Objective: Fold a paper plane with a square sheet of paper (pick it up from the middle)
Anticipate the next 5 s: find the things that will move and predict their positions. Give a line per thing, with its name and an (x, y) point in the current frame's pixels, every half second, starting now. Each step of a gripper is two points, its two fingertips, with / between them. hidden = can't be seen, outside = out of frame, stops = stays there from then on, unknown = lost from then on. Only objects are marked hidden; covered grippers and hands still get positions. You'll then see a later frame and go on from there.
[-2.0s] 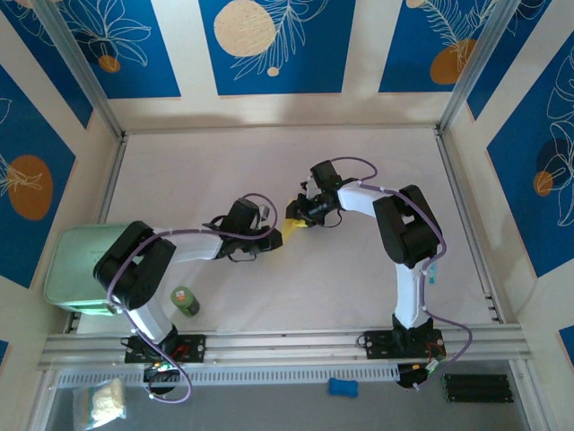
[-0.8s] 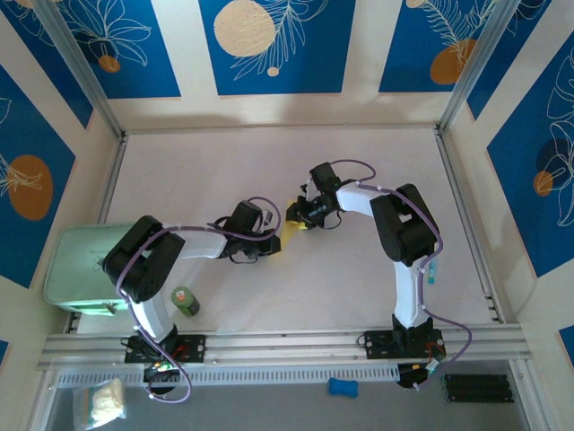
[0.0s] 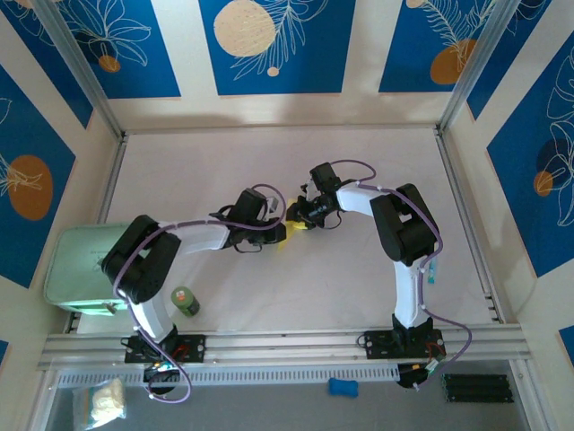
robot's left gripper: (284, 236)/(286, 235) (286, 243)/(287, 242) (286, 244)/(288, 244) (283, 250)/(283, 250) (276, 258)/(277, 258) (281, 242)/(282, 242) (280, 245)/(280, 245) (279, 246)/(279, 246) (279, 245)/(280, 245) (278, 246)/(280, 246) (240, 221)/(260, 215)
robot's right gripper: (288, 222)/(294, 225) (288, 222)/(294, 225) (288, 222)/(294, 225) (288, 223)/(293, 226) (286, 224)/(292, 227) (285, 225)/(291, 228) (283, 227)/(288, 230) (289, 220)/(294, 223) (299, 205)/(303, 208) (312, 193)/(318, 196) (304, 211)/(319, 214)

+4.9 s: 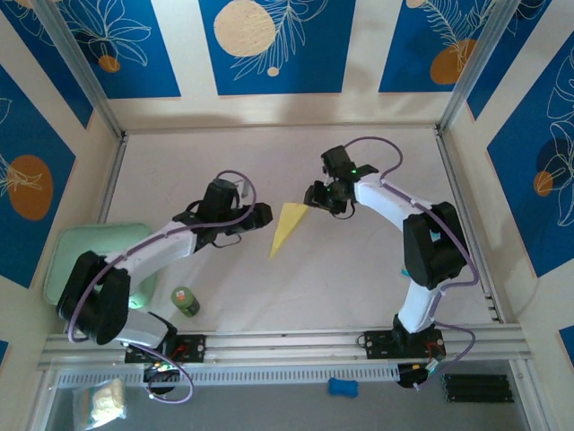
yellow paper plane: (287, 224) (287, 224) (287, 224) (285, 225) (281, 226) (271, 226) (270, 229) stops
robot's left gripper: (253, 219)/(270, 215) (215, 234)/(241, 227) (212, 238)/(239, 230) (212, 238)/(239, 230) (209, 236)/(236, 227) (212, 231)/(237, 221) (242, 236)/(251, 230) (255, 233)/(260, 229) (259, 230)/(260, 230) (256, 229)/(256, 229) (247, 235)/(249, 233)
robot's right gripper: (310, 204)/(323, 207) (280, 221)/(299, 223) (288, 222)/(302, 224) (294, 228)/(298, 228) (283, 219)/(283, 219) (273, 225)/(273, 225) (281, 229)/(281, 229) (281, 230)/(281, 230) (282, 227)/(285, 228) (288, 229)/(288, 229) (288, 231)/(288, 231)

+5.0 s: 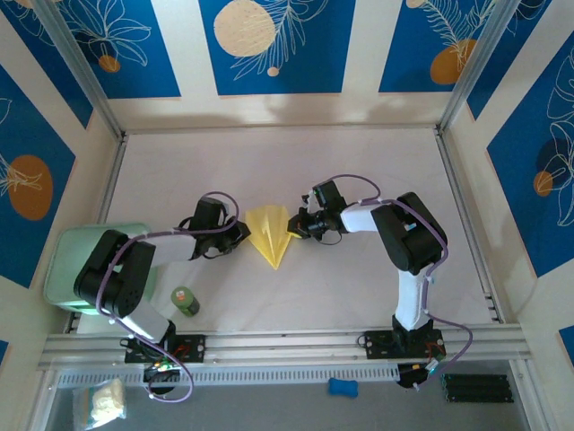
yellow paper plane: (269, 233) (274, 232) (274, 232) (274, 232) (275, 232) (275, 232) (276, 231) (274, 207) (274, 194) (276, 190) (279, 187)
robot's left gripper: (247, 235)/(249, 233) (251, 236)/(259, 230) (265, 238)/(272, 233) (267, 242)/(276, 237) (272, 246)/(283, 244) (273, 248)/(283, 247) (271, 246)/(275, 246) (272, 227)/(272, 227) (271, 197)/(272, 197) (268, 198)/(275, 199) (264, 197)/(277, 197)
robot's right gripper: (288, 231)/(288, 231) (287, 232)/(287, 232) (287, 231)/(287, 231) (287, 232)/(287, 232) (287, 232)/(287, 232) (286, 231)/(286, 231) (286, 231)/(287, 232) (306, 214)/(318, 221) (320, 208)/(337, 215) stops

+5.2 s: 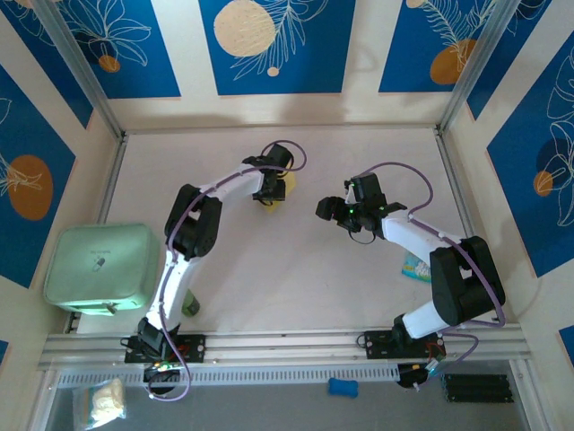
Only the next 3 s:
robot's left gripper: (264, 196)/(277, 196) (267, 194)/(276, 194) (265, 182)/(277, 180) (225, 167)/(254, 164) (167, 204)/(202, 201) (164, 216)/(196, 216) (171, 210)/(201, 212)
robot's right gripper: (321, 211)/(338, 219) (321, 211)/(338, 219) (322, 211)/(340, 219) (341, 180)/(370, 187) (374, 195)/(406, 204) (371, 208)/(402, 212) (366, 202)/(395, 203)

